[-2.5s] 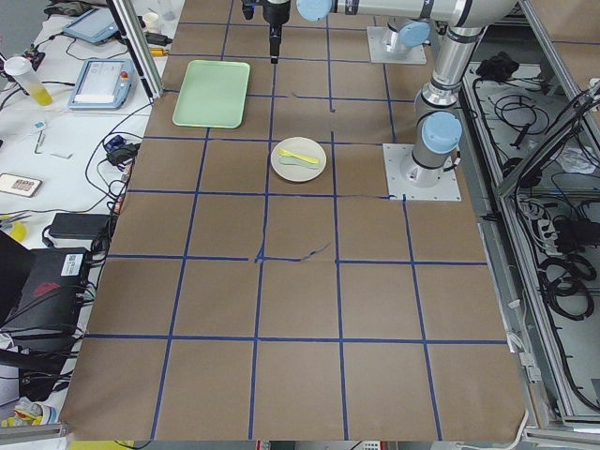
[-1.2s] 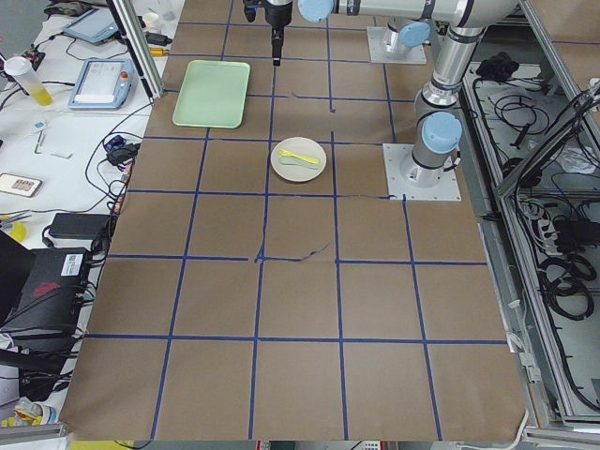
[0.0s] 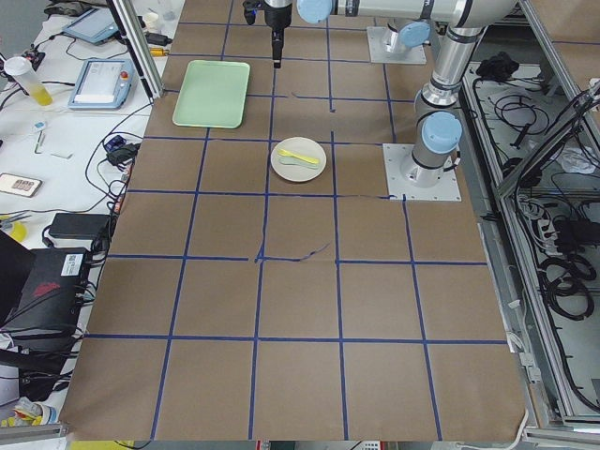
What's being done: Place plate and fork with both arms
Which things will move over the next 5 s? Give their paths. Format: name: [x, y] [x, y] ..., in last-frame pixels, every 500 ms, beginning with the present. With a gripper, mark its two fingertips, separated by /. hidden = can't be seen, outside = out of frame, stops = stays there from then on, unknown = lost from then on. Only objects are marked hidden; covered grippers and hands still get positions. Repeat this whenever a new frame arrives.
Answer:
white round plate: [298, 159] [298, 159] [298, 159] [298, 159] [297, 159] [297, 159] [290, 155] [273, 143] [249, 125] [224, 106] [214, 96]
yellow plastic fork: [298, 156] [298, 156] [298, 156] [298, 156] [297, 156] [297, 156] [291, 153] [284, 149] hidden hidden hidden
pale green spoon: [297, 162] [297, 162] [297, 162] [297, 162] [297, 163] [296, 163] [290, 159] [283, 155] hidden hidden hidden
robot's left gripper: [277, 69]/[278, 51] [279, 115]/[278, 95] [286, 168]/[286, 147] [293, 187]/[293, 168] [298, 189]/[298, 176] [298, 184]/[298, 182] [289, 177]/[289, 175] [273, 161]/[273, 160] [249, 138]/[249, 137] [223, 123]/[223, 121] [210, 112]/[210, 111]

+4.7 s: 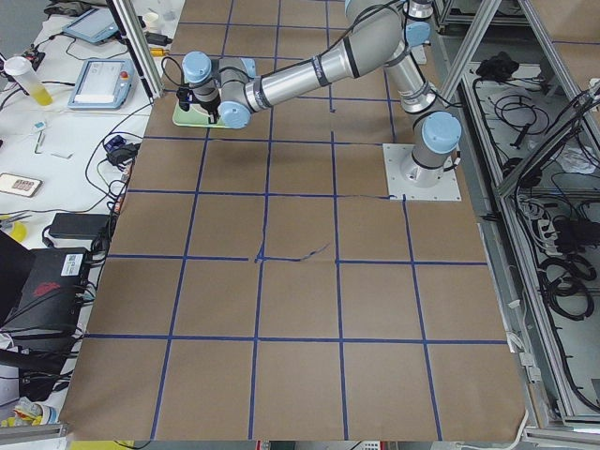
white round plate: [217, 100] [213, 94] [210, 89] stops
robot's left gripper: [217, 118]/[217, 117] [209, 111]/[209, 110] [208, 109]/[208, 108] [210, 107]/[210, 106] [211, 107]/[211, 106] [211, 108]/[210, 95] [219, 113]/[217, 91] [248, 123]/[248, 102] [273, 100]/[273, 81] [285, 77]/[286, 58] [287, 75]/[288, 57]

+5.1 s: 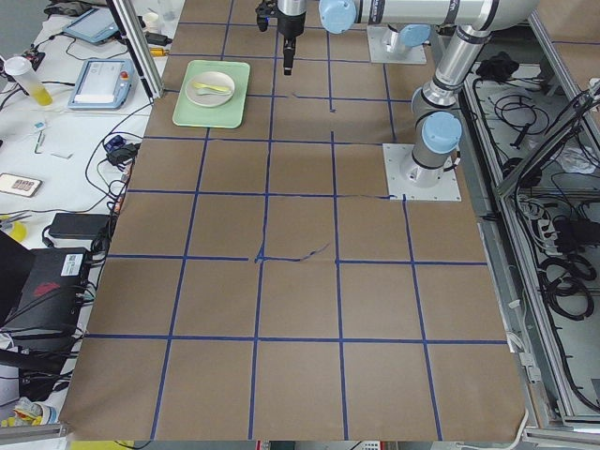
robot's right gripper: outside [249, 21]/[249, 7] [221, 54]/[222, 40] [211, 76]/[213, 63] [211, 87]/[214, 75] [217, 89]/[218, 80] stops

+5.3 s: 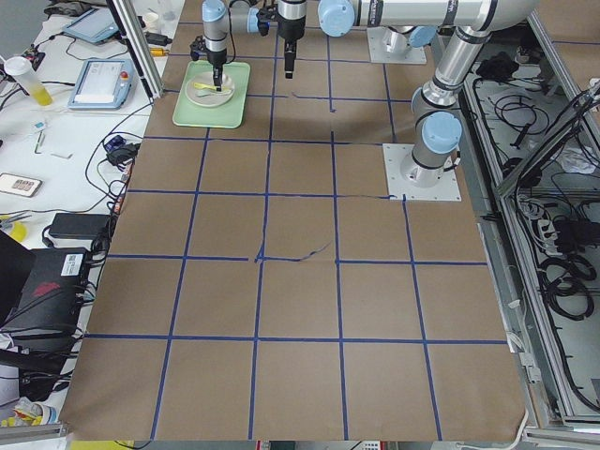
yellow plastic fork: [211, 87] [211, 87] [210, 87] [210, 86] [210, 86] [209, 82] [208, 73] [211, 71] [215, 70] stops
robot's right gripper: [219, 89]/[220, 82] [218, 88]/[219, 81] [219, 88]/[220, 82] [219, 89]/[220, 83] [220, 89]/[221, 84] [220, 85]/[220, 82] [218, 70]/[219, 66] [221, 64]/[222, 61] [224, 69]/[224, 65] [226, 67]/[227, 58] [242, 38]/[242, 25]

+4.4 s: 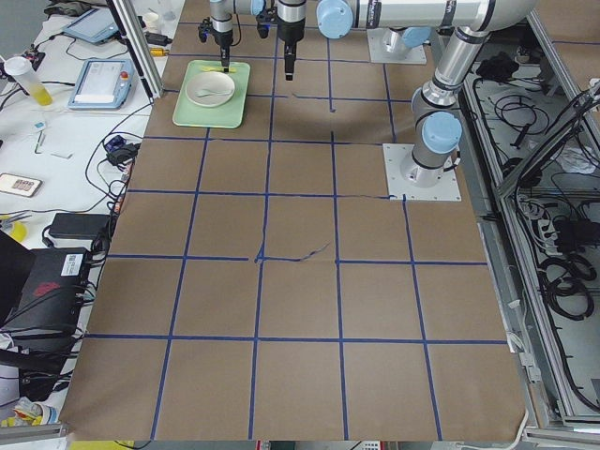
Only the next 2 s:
robot's right gripper: [226, 69]/[227, 62] [236, 46]/[236, 32] [270, 10]/outside outside outside

